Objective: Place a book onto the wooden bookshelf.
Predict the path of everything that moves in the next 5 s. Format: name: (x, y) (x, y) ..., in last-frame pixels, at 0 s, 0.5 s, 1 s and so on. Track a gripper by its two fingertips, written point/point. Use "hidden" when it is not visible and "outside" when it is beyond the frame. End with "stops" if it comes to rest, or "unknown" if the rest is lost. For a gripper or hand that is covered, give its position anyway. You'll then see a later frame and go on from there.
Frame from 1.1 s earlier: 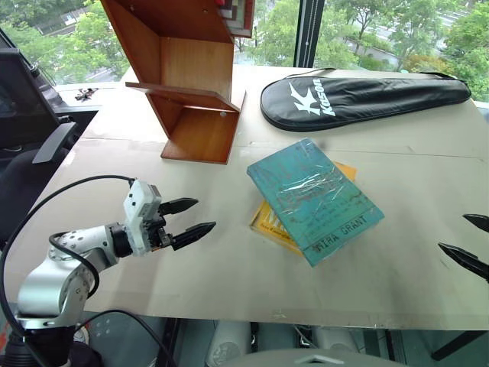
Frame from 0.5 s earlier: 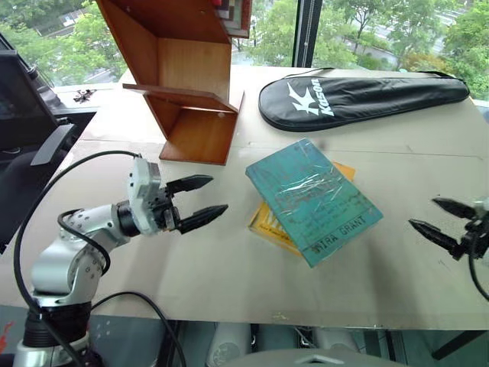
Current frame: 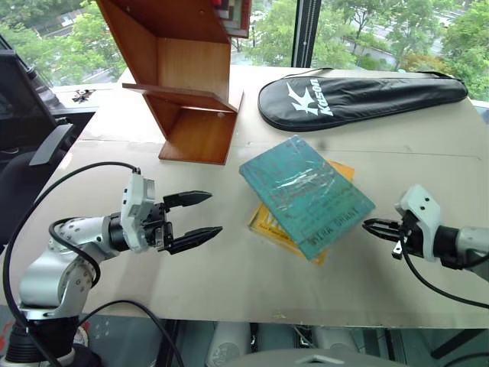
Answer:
teal hardcover book: (305, 194) (293, 187) (286, 183) (292, 182) (292, 165) (282, 96) (241, 26) (190, 43) (181, 76) (180, 83) (181, 83)
left gripper: (212, 195)/(223, 228) (229, 196)/(234, 216) (250, 196)/(248, 201) (266, 176)/(266, 193) (270, 161)/(269, 169) (266, 89)/(263, 102) (235, 12)/(231, 32) (199, 29)/(196, 47) (195, 63)/(191, 81) (195, 64)/(194, 90) (208, 116)/(215, 141)
right gripper: (364, 222)/(362, 226) (371, 204)/(362, 224) (385, 187)/(368, 228) (391, 187)/(374, 229) (397, 188)/(377, 228) (401, 178)/(379, 214) (399, 168)/(377, 202) (397, 160)/(375, 196) (404, 140)/(382, 181) (417, 119)/(395, 162) (425, 132)/(402, 170)

